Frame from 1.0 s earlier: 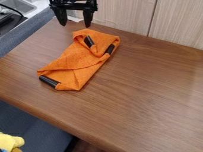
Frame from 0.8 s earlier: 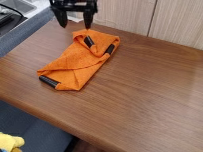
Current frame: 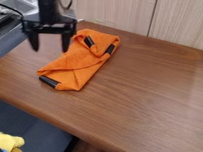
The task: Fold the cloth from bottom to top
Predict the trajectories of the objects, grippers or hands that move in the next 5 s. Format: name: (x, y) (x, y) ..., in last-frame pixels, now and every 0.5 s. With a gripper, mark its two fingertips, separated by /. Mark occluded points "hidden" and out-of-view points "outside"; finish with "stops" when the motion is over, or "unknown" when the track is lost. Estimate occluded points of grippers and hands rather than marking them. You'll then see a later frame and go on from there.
orange cloth with black tape: (81, 60) (81, 60) (81, 60) (79, 61) (75, 65) (83, 59) (87, 54) (88, 53) (88, 52) (84, 53) (77, 54)
black robot gripper: (36, 51)/(65, 52) (27, 72)/(54, 67) (31, 88)/(56, 80) (39, 88)/(52, 84) (43, 89)/(48, 88) (56, 67)/(61, 65) (72, 46)/(77, 45) (81, 44)/(85, 44) (87, 46)/(92, 46) (82, 47)/(92, 44) (72, 41)/(89, 34)

